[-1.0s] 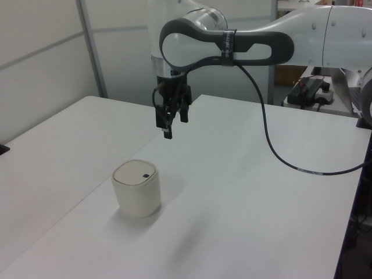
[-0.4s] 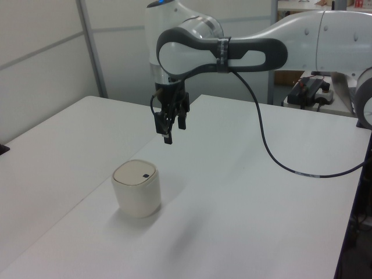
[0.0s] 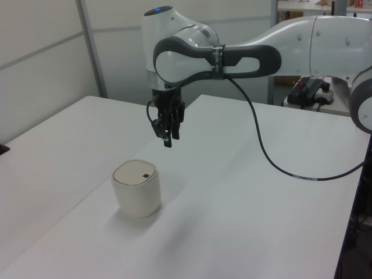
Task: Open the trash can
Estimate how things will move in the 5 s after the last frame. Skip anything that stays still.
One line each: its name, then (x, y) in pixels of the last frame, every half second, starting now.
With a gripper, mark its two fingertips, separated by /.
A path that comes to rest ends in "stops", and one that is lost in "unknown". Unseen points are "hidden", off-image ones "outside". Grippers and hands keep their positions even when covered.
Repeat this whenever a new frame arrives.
white trash can lid: (134, 173) (134, 173) (134, 173) (134, 173) (134, 173) (131, 168) (120, 155) stops
gripper: (175, 139)/(168, 146) (157, 151)/(156, 151) (144, 173)/(144, 173) (144, 175)/(144, 175) (144, 175)/(144, 176) (147, 163)/(147, 163) (178, 128)/(174, 131) (200, 114)/(188, 126) (206, 105)/(191, 121) stops

